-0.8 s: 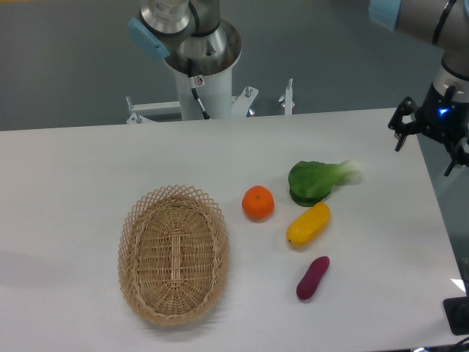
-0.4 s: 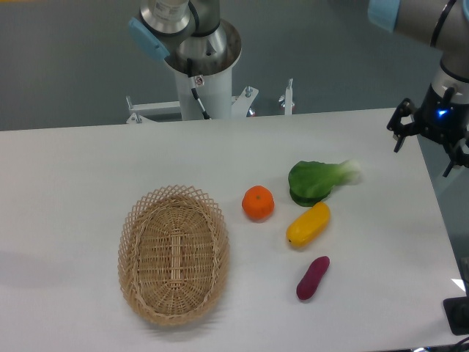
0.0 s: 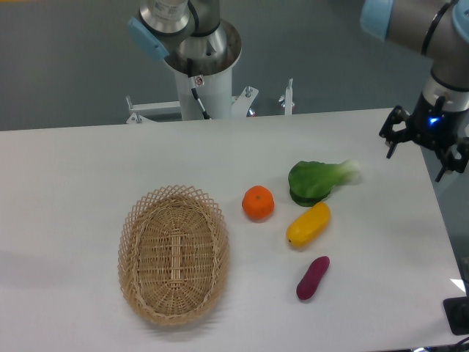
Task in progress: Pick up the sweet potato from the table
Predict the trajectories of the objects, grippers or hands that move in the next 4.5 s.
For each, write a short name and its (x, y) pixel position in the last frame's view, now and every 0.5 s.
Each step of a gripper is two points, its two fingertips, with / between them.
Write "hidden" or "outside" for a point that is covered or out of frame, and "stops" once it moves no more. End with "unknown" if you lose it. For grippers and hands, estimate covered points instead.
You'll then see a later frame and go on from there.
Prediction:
purple sweet potato: (313, 278) (313, 278) (313, 278) (313, 278) (313, 278) (313, 278) (316, 277) (325, 272) (340, 249) (361, 213)
gripper: (435, 177)/(390, 156) (408, 216)/(363, 198) (373, 269)/(331, 251) (349, 279)/(311, 261) (337, 279)/(300, 260) (331, 282)/(295, 263) (325, 281)/(310, 273) (328, 280)/(315, 274) (349, 251)/(334, 243) (373, 214)/(358, 205)

